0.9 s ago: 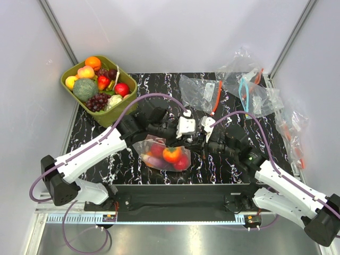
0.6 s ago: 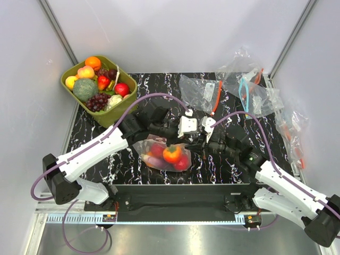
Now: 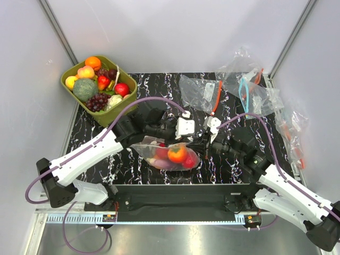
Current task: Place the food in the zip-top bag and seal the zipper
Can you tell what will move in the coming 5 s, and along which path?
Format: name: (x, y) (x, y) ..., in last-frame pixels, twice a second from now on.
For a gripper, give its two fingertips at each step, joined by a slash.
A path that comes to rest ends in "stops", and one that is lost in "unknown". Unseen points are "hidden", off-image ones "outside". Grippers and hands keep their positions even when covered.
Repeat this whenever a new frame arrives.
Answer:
polka-dot zip-top bag of toy food: (167, 154) (168, 154) (168, 155) (168, 155) (167, 156) (172, 155) (181, 150) (194, 141) (181, 130) (163, 118) (147, 114)
robot's left gripper: (189, 139)/(189, 140) (188, 139)/(188, 140) (183, 139)/(183, 140) (183, 140)/(183, 141) (183, 142)/(183, 143) (184, 139)/(184, 140) (177, 136)/(177, 137) (163, 128)/(164, 129) (150, 113)/(151, 114) (132, 102)/(133, 102) (103, 104)/(122, 104)
robot's right gripper: (187, 144)/(187, 144) (188, 143)/(188, 143) (186, 148)/(188, 143) (183, 148)/(184, 143) (182, 145)/(182, 145) (189, 139)/(189, 139) (204, 128)/(204, 128) (226, 122)/(226, 122) (209, 114)/(209, 114) (189, 100)/(189, 100) (165, 94)/(176, 91)

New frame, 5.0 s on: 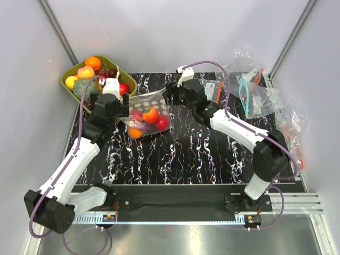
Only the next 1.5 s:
robot's left gripper: (102, 104)/(122, 104) (105, 111)/(126, 111) (114, 136)/(132, 138) (115, 141)/(132, 144)
robot's right gripper: (164, 94)/(176, 91) (179, 95)/(197, 92) (211, 129)/(229, 129) (215, 138)/(231, 139)

